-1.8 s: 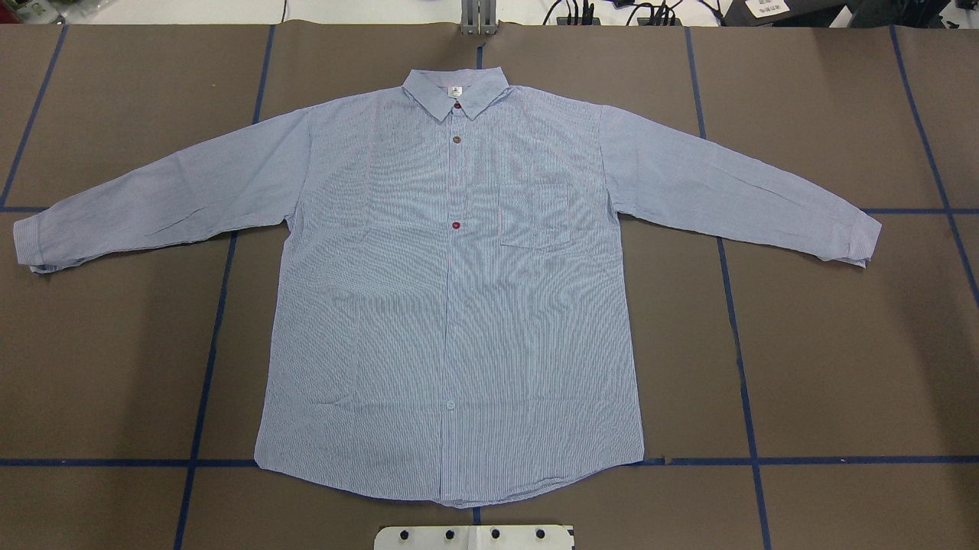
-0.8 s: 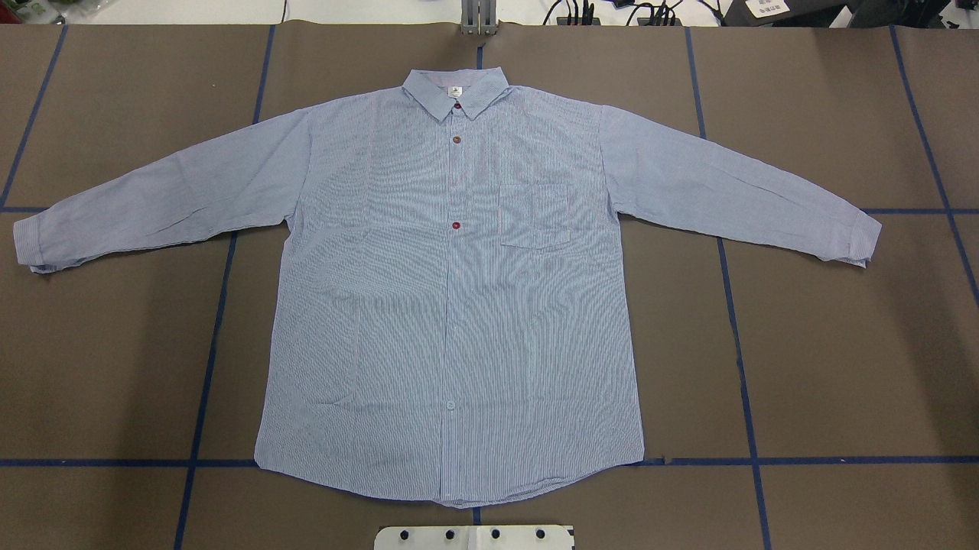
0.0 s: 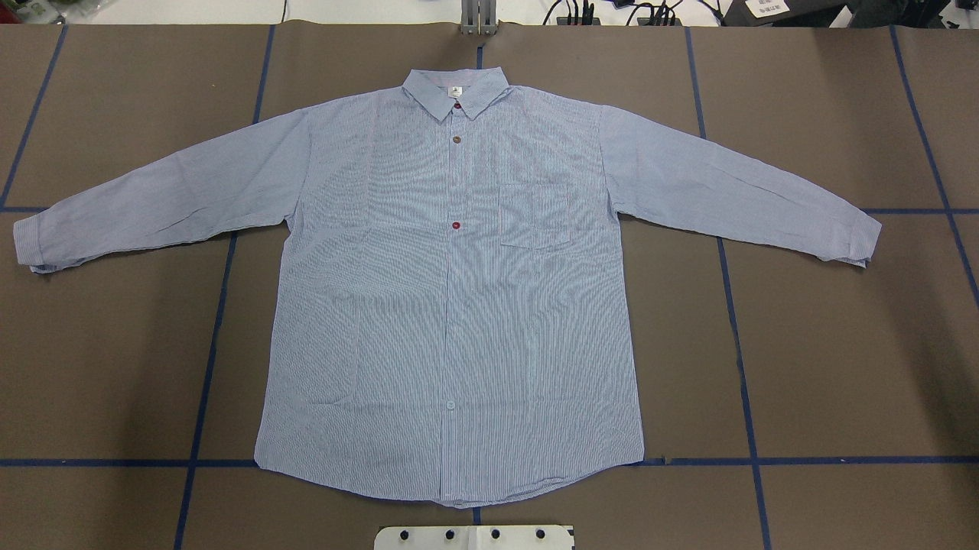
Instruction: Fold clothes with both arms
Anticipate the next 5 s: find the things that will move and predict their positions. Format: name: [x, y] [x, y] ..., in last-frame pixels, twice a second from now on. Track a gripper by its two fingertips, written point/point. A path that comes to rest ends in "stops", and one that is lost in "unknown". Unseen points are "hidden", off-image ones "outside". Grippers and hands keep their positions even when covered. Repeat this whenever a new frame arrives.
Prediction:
light blue striped shirt: [451, 270] [451, 270] [451, 270] [451, 270] [451, 270] [451, 270] [450, 270] [438, 271] [429, 273] [423, 276] [420, 278]
robot's right gripper: outside [927, 208]/outside [851, 227]/[899, 232] [834, 239]/[881, 244] [837, 242]/[869, 245] [846, 239]/[848, 239] [826, 214]/[827, 214] [715, 140]/[717, 140] [563, 116]/[565, 116] [465, 162]/[467, 162] [408, 177]/[410, 177]

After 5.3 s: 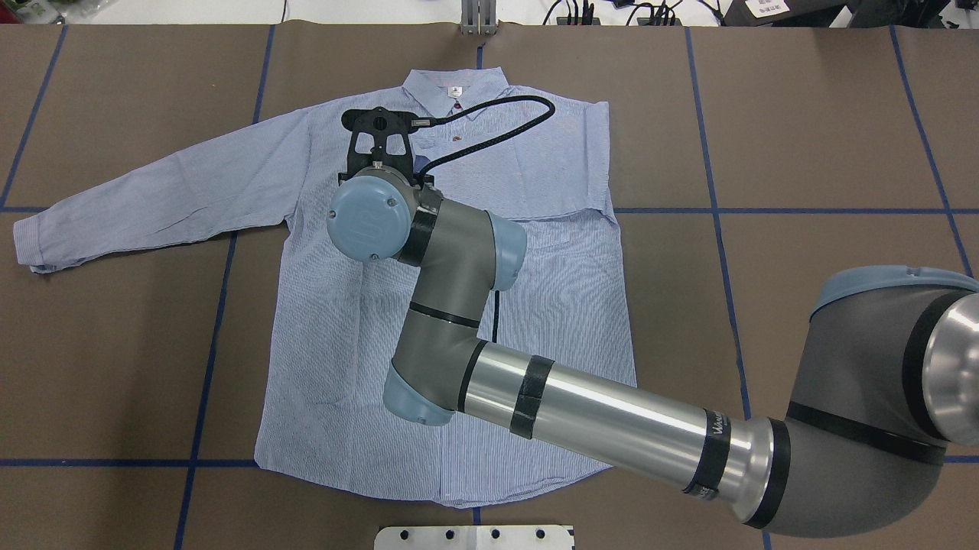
robot's left gripper: outside outside outside outside outside outside outside outside/[7, 233] outside/[29, 257] [13, 251]/[51, 257] [32, 249]/[57, 252]
robot's right gripper: [390, 177]/[391, 177] [372, 188]/[383, 189] [330, 178]/[374, 182] [375, 132]/[435, 142] [517, 94]/[580, 98] [715, 85]/[782, 82] [902, 105]/[965, 90] [948, 116]/outside [952, 121]/outside [955, 127]/outside [957, 131]/outside

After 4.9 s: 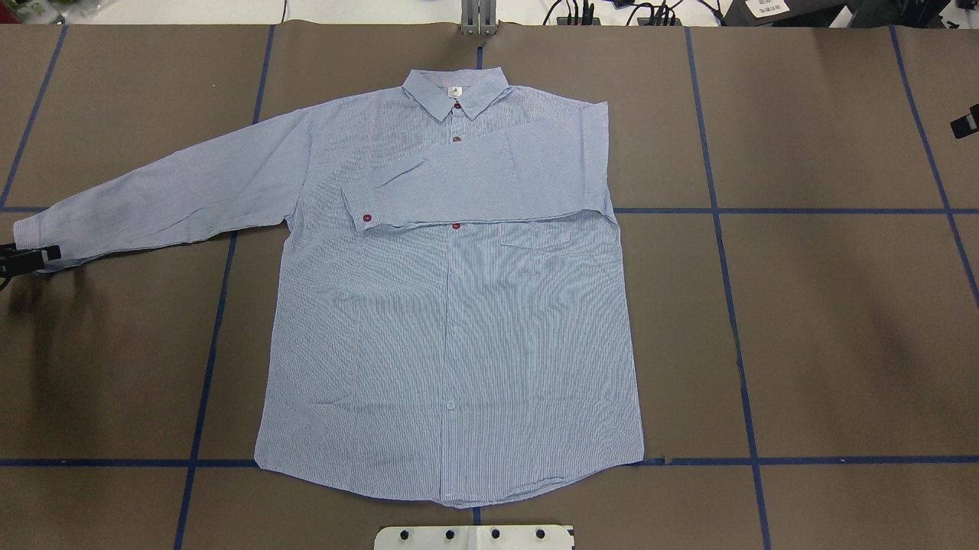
light blue striped shirt: [419, 280] [418, 280] [422, 280] [428, 280] [440, 283] [449, 288] stops
robot's left gripper: [27, 249]/[58, 253] [40, 260]/[41, 261] [67, 253]/[68, 253] [141, 198]/[142, 198] [303, 168]/[304, 168] [428, 193]/[429, 193] [462, 197]/[464, 197] [498, 223]/[501, 223] [508, 232]/[555, 238] [459, 247]/[515, 264] [352, 266]/[408, 290]
robot's right gripper: [957, 131]/outside [957, 131]/outside [957, 131]/outside [958, 132]/outside [958, 132]/outside [959, 134]/outside [960, 135]/outside [960, 135]/outside [960, 134]/outside [905, 150]/[970, 144] [756, 239]/[824, 246]

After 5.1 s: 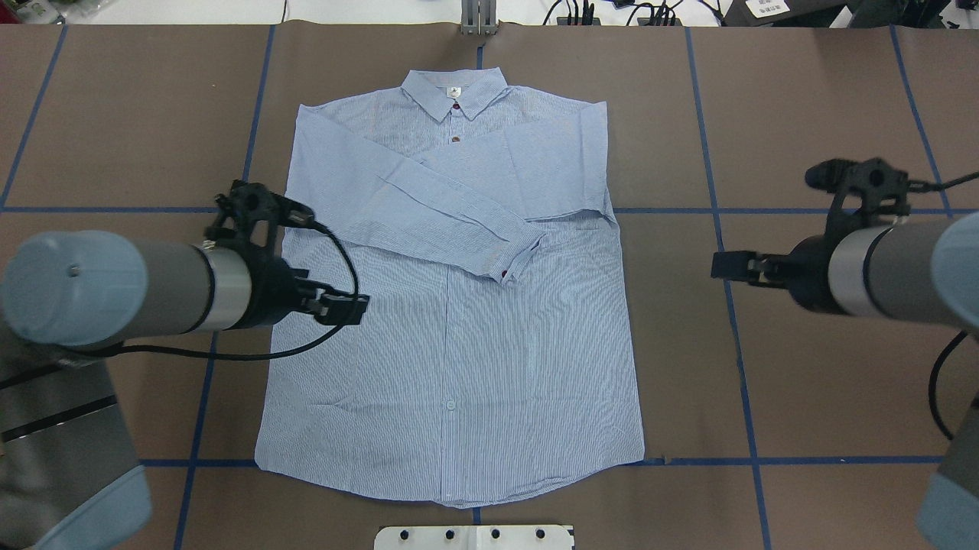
robot's left gripper: [312, 277]/[368, 302] [207, 331]/[266, 340] [216, 428]/[273, 423] [250, 450]/[294, 445] [250, 452]/[282, 449] [252, 456]/[282, 454] [263, 456]/[275, 455] [265, 454]/[269, 454] [276, 454]/[277, 454] [279, 453]/[280, 453] [273, 447]/[274, 447]
robot's right gripper: [720, 268]/[788, 278] [673, 337]/[739, 350] [671, 343]/[737, 355] [671, 342]/[737, 355] [671, 343]/[737, 356] [671, 343]/[738, 356] [674, 344]/[741, 357] [678, 346]/[744, 358] [669, 370]/[734, 385] [647, 415]/[705, 433] [628, 435]/[667, 447]

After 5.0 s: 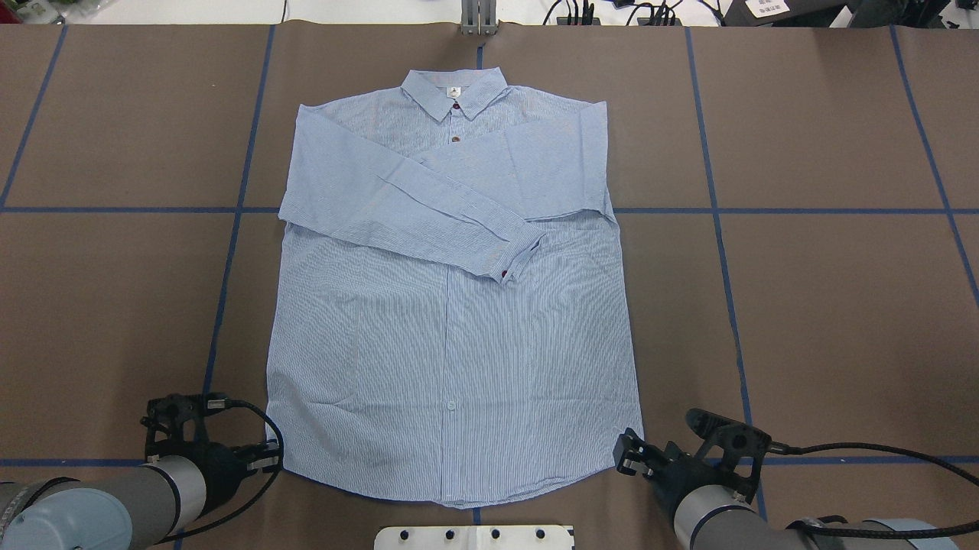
light blue striped shirt: [451, 290] [451, 290] [451, 290] [451, 290] [451, 290] [451, 290] [460, 315] [459, 307] [458, 296] [460, 281] [463, 273]
robot's left gripper: [273, 447]/[274, 447] [274, 445]/[275, 445] [275, 445]/[276, 445] [276, 445]/[277, 445] [276, 444]/[278, 444] [282, 443]/[283, 443] [279, 463]/[280, 463] [231, 470]/[233, 470] [278, 339]/[280, 339] [285, 251]/[286, 251] [300, 232]/[301, 232]
robot's right gripper: [628, 435]/[667, 447] [615, 439]/[653, 451] [619, 438]/[654, 448] [621, 441]/[653, 450] [614, 443]/[630, 448] [620, 433]/[621, 434] [662, 417]/[662, 418] [716, 422]/[717, 422] [644, 322]/[645, 322] [636, 235]/[637, 235] [627, 184]/[628, 184]

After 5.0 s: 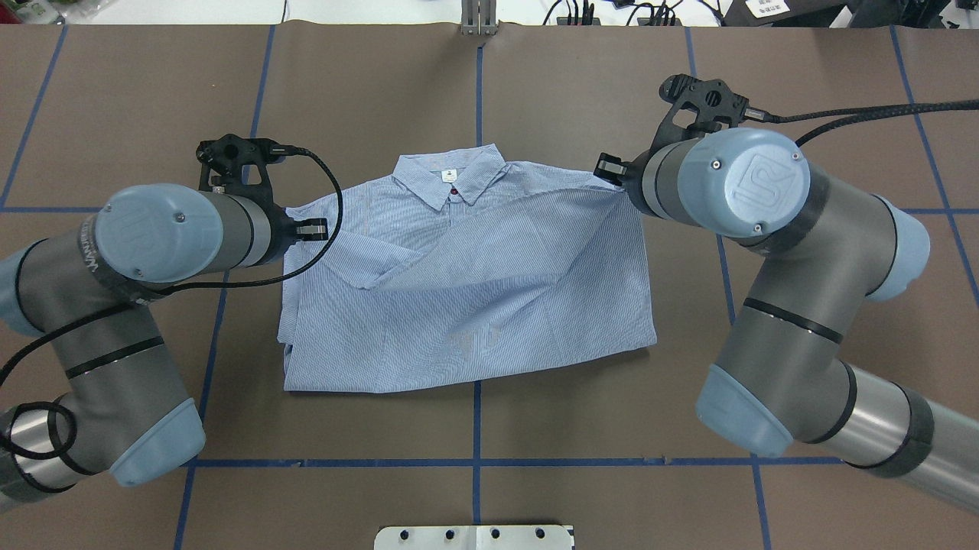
light blue striped shirt: [463, 273] [465, 265] [465, 261] [467, 255] [466, 237] [463, 237] [461, 240] stops
robot's left gripper: [300, 232]/[301, 232] [302, 209]/[303, 210] [303, 206]/[304, 206] [292, 193]/[293, 193] [278, 172]/[279, 172] [274, 172]/[275, 172] [261, 175]/[284, 182] [234, 173]/[284, 193] [228, 266]/[282, 277] [259, 332]/[309, 337] [265, 345]/[314, 350]
robot's right gripper: [627, 184]/[628, 184] [624, 155]/[625, 155] [626, 147]/[626, 148] [607, 130]/[608, 131] [606, 94]/[606, 94] [604, 108]/[605, 109] [594, 128]/[603, 131] [596, 115]/[641, 128] [646, 107]/[699, 120] [650, 104]/[704, 116] [651, 102]/[705, 114]

